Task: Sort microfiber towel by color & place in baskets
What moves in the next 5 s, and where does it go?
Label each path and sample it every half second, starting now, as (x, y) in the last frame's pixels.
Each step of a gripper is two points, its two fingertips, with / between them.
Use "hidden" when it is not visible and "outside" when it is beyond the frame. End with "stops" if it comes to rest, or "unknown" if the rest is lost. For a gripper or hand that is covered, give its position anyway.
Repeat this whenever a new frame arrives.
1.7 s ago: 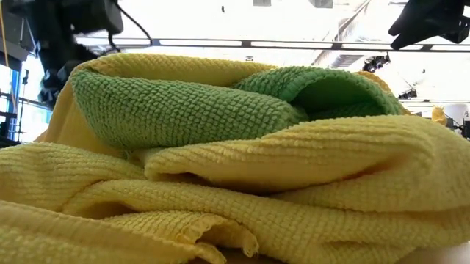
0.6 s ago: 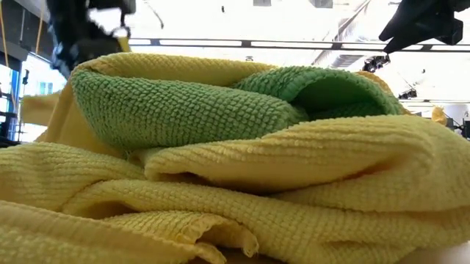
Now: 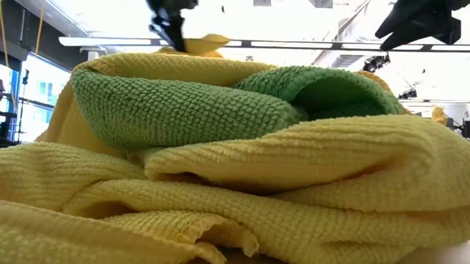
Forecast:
robot's left gripper: (186, 56)/(186, 56) (230, 95)/(230, 95) (225, 134)/(225, 134) (223, 142)/(223, 142) (224, 120)/(225, 120) (221, 139)/(222, 139) (219, 133)/(220, 134) (232, 79)/(237, 76) (270, 34)/(275, 24) (258, 41)/(259, 38) (183, 43)/(183, 43)
robot's right gripper: (377, 39)/(382, 50) (375, 37)/(381, 49) (364, 37)/(372, 49) (358, 47)/(367, 57) (358, 49)/(367, 58) (358, 49)/(367, 58) (361, 52)/(369, 60) (364, 55)/(373, 63) (387, 71)/(395, 77) (384, 68)/(392, 75) (434, 95)/(434, 95)

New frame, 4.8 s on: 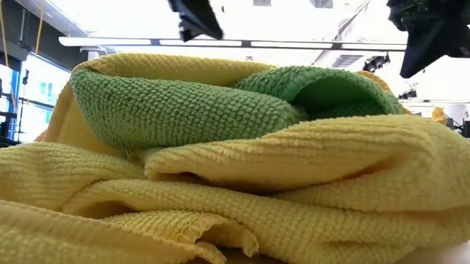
green microfiber towel: hidden hidden hidden hidden hidden hidden (439, 109) (344, 31) hidden hidden hidden
robot's left gripper: (222, 38)/(222, 38) (146, 52)/(146, 52) (139, 52)/(139, 52) (139, 52)/(139, 52) (141, 52)/(141, 52) (148, 46)/(148, 46) (147, 51)/(147, 51) stops
robot's right gripper: (404, 79)/(405, 79) outside outside outside outside outside outside outside (270, 42)/(270, 42) (271, 106)/(271, 106) (269, 147)/(269, 147)

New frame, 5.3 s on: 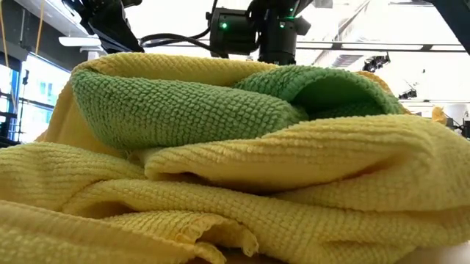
robot's left gripper: (144, 53)/(144, 53) (141, 56)/(141, 56) (141, 56)/(141, 56) (143, 56)/(143, 52) (150, 42)/(152, 28) (102, 48)/(110, 36) outside outside outside outside outside
robot's right gripper: (267, 158)/(267, 158) (265, 149)/(267, 149) (285, 95)/(289, 100) (328, 44)/(328, 45) (388, 85)/(388, 85) (425, 88)/(425, 88) (429, 93)/(429, 93) (429, 93)/(429, 93) (430, 94)/(430, 95) (429, 96)/(429, 96) (442, 106)/(442, 106)

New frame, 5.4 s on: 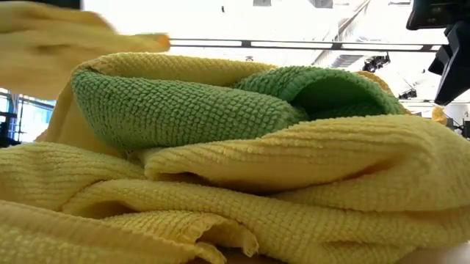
yellow microfiber towel: (60, 50) (167, 66) (231, 76) hidden hidden hidden hidden hidden hidden hidden hidden
robot's left gripper: (82, 50)/(82, 50) (199, 48)/(199, 48) (239, 71)/(239, 71) (228, 124)/(228, 124) (227, 149)/(227, 149) (227, 149)/(227, 149) (230, 139)/(231, 140) (233, 109)/(235, 107) (239, 48)/(242, 44) (238, 43)/(241, 38) (179, 34)/(181, 27)
robot's right gripper: (440, 106)/(440, 106) (410, 106)/(410, 106) (383, 112)/(383, 112) (367, 115)/(367, 115) (363, 116)/(363, 116) (363, 116)/(363, 116) (363, 116)/(363, 116) (363, 116)/(363, 116) (371, 118)/(371, 118) (380, 115)/(380, 115) (394, 115)/(394, 115)

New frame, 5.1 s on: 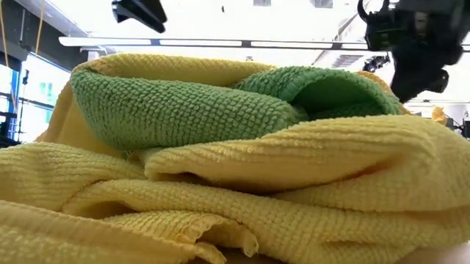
yellow microfiber towel: (211, 104) (211, 104) (211, 104) (211, 104) (211, 104) (211, 104) (211, 108) (209, 103) (232, 40) (305, 29) (286, 47)
robot's left gripper: (165, 31)/(166, 23) (107, 49)/(102, 40) (95, 62)/(89, 54) (88, 61)/(80, 52) (80, 57)/(71, 48) (77, 56)/(68, 47) (80, 56)/(72, 47) (80, 56)/(72, 47) (80, 56)/(72, 47) (80, 55)/(71, 45) (107, 62)/(103, 55)
robot's right gripper: (385, 113)/(385, 113) (333, 46)/(333, 46) (321, 30)/(321, 30) (307, 10)/(307, 10) (272, 27)/(275, 32) (249, 58)/(262, 86) (255, 139)/(265, 148) (239, 101)/(241, 103) outside outside outside

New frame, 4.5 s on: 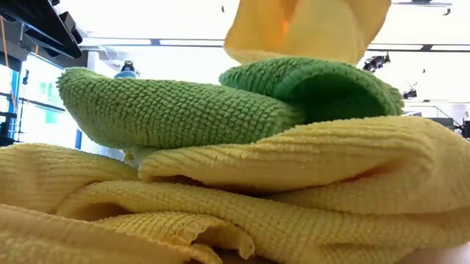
yellow microfiber towel: (305, 29) (286, 47) (266, 64) (259, 82) (258, 89) hidden hidden hidden hidden hidden hidden
robot's left gripper: (80, 55)/(71, 45) (107, 62)/(103, 55) (126, 73)/(127, 68) (131, 78)/(134, 74) stops
robot's right gripper: outside outside (270, 18)/(270, 18) (266, 51)/(266, 51) (263, 58)/(263, 58) (248, 88)/(248, 88) (247, 130)/(247, 130) (246, 149)/(247, 149) (246, 137)/(248, 139) (247, 114)/(250, 117) (263, 122)/(266, 122)

